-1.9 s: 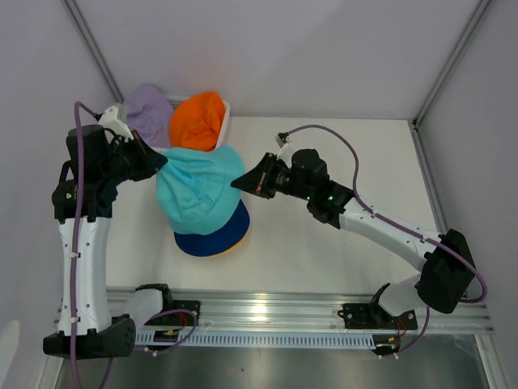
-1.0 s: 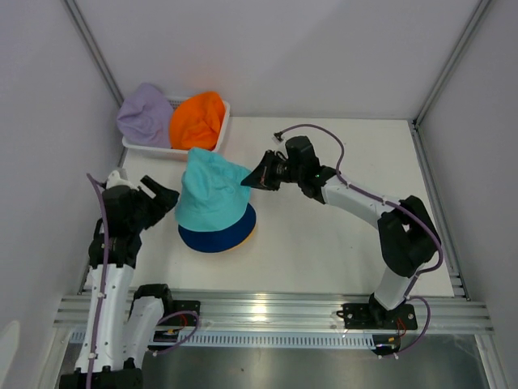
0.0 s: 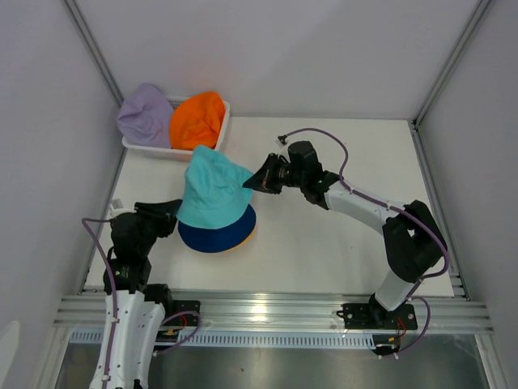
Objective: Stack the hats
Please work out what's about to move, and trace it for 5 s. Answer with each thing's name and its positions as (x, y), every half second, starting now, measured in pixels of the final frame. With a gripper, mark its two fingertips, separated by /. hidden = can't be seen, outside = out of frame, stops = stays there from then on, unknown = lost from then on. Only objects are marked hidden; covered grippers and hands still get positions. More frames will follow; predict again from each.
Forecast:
teal bucket hat: (212, 190) (215, 196) (216, 206) (215, 201) (210, 200) stops
robot's left gripper: (179, 207)/(180, 200) (170, 192)/(170, 192) (175, 213)/(175, 213) (175, 215)/(175, 215) (176, 220)/(176, 220) (181, 225)/(181, 225) (175, 237)/(186, 223) (130, 201)/(146, 180) (165, 198)/(173, 183) (171, 195)/(176, 182) (174, 190)/(174, 190)
robot's right gripper: (244, 185)/(244, 185) (250, 186)/(250, 186) (252, 203)/(252, 203) (252, 188)/(252, 188) (245, 176)/(245, 176) (236, 174)/(241, 179) (237, 168)/(243, 173) (264, 165)/(273, 172) (252, 190)/(260, 195) (249, 188)/(257, 193) (243, 194)/(252, 200)

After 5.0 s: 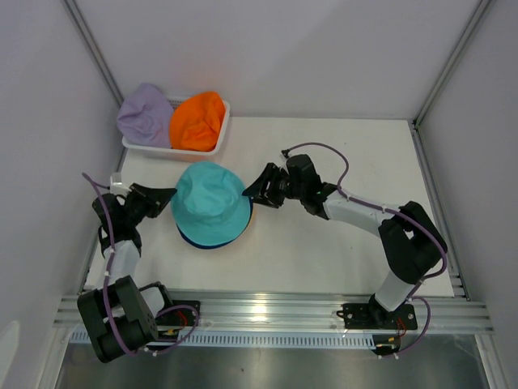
robot's left gripper: (174, 190)/(174, 189) (174, 195)/(174, 195) (172, 202)/(172, 202) (175, 220)/(175, 220) (177, 224)/(177, 224) (172, 243)/(179, 228) (138, 201)/(152, 183) (137, 160)/(154, 144) (177, 96)/(199, 89) (198, 123)/(220, 117) (190, 125)/(211, 119)
robot's right gripper: (243, 193)/(252, 199) (245, 200)/(255, 208) (239, 208)/(241, 209) (244, 199)/(244, 199) (245, 194)/(245, 194) (245, 181)/(252, 187) (248, 146)/(257, 150) (245, 204)/(253, 206) (291, 134)/(299, 139) (303, 142)/(310, 147) (306, 141)/(313, 148)

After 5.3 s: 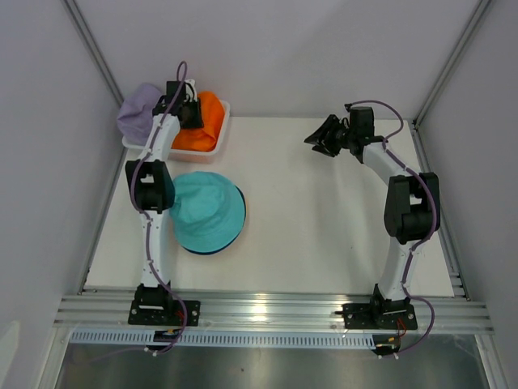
orange bucket hat: (197, 124) (194, 112) (191, 100) (200, 139) (202, 158) (195, 176) (197, 191) (202, 191) (204, 194) stops
robot's left gripper: (197, 126)/(203, 125) (185, 103)/(185, 103) (171, 74)/(171, 74) (184, 133)/(184, 133) (187, 152)/(187, 152) (171, 163)/(171, 163) (171, 182)/(172, 182) (134, 184)/(157, 168) (156, 197)/(170, 182) (165, 191)/(172, 184) (164, 184)/(164, 184)
robot's right gripper: (306, 141)/(313, 148) (296, 132)/(303, 138) (259, 116)/(269, 115) (238, 135)/(247, 121) (220, 150)/(222, 146) (218, 164)/(218, 164) (215, 176)/(215, 176) (225, 174)/(225, 174) (230, 183)/(230, 183) stops

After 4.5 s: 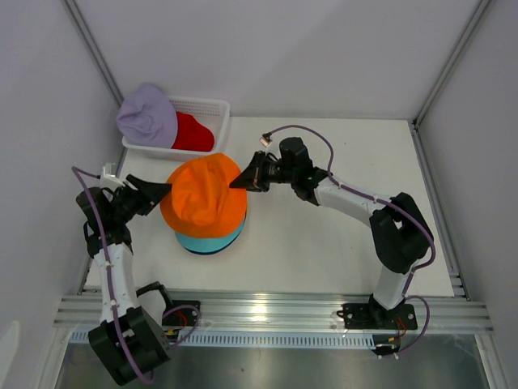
orange bucket hat: (204, 196) (204, 196) (202, 198) (200, 204) (199, 207) (201, 207) (201, 207) (201, 207) (202, 208) (203, 209) (206, 209)
robot's left gripper: (166, 191)/(171, 184) (163, 184)/(163, 184) (156, 196)/(156, 196) (155, 204)/(155, 204) (165, 207)/(165, 207) (165, 216)/(166, 216) (165, 217)/(166, 217) (159, 205)/(165, 196) (164, 206)/(170, 195) (164, 221)/(167, 210) (170, 214)/(171, 207)
robot's right gripper: (231, 185)/(231, 185) (234, 184)/(234, 184) (235, 179)/(235, 179) (231, 189)/(231, 189) (239, 188)/(243, 191) (236, 176)/(241, 180) (232, 177)/(238, 183) (229, 181)/(232, 184) (232, 189)/(232, 189) (236, 193)/(236, 193) (237, 193)/(237, 193)

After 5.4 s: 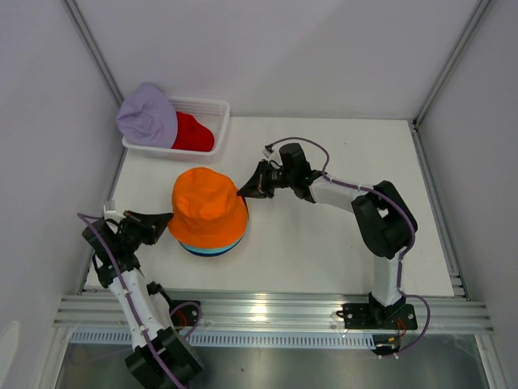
lavender bucket hat: (148, 118) (148, 118) (148, 118) (148, 118) (148, 118) (148, 118) (151, 117) (155, 117) (157, 99) (176, 141) (187, 170)
robot's left gripper: (171, 214)/(171, 214) (175, 221)/(175, 221) (174, 222)/(174, 222) (135, 203)/(149, 183) (117, 152)/(133, 130) (123, 138)/(136, 120) (128, 127)/(138, 113) (138, 120)/(138, 120) (133, 75)/(133, 75) (159, 128)/(159, 128) (169, 150)/(169, 150)
robot's right gripper: (238, 194)/(238, 194) (240, 195)/(240, 195) (242, 194)/(242, 194) (248, 167)/(264, 176) (271, 136)/(288, 143) (274, 147)/(290, 153) (274, 141)/(289, 148) (274, 136)/(288, 143) (268, 115)/(280, 118) (228, 148)/(235, 156) (218, 157)/(222, 162)

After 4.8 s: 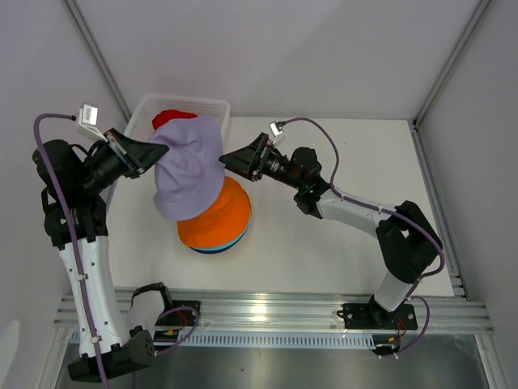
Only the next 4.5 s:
lavender bucket hat: (188, 166) (186, 174) (183, 179) (192, 184) (207, 189) (206, 195) (204, 197) (204, 197) (204, 195) (201, 192)
robot's left gripper: (167, 146)/(167, 146) (169, 153)/(169, 153) (154, 162)/(154, 162) (150, 183)/(151, 182) (143, 188)/(163, 173) (157, 199)/(168, 180) (146, 201)/(159, 182) (156, 213)/(161, 192) (165, 203)/(166, 192) (160, 193)/(160, 193)
robot's right gripper: (220, 158)/(226, 165) (217, 160)/(217, 161) (219, 167)/(219, 167) (230, 174)/(230, 174) (246, 177)/(246, 177) (244, 184)/(244, 184) (242, 188)/(242, 188) (243, 186)/(243, 186) (242, 182)/(242, 182) (240, 181)/(240, 181)

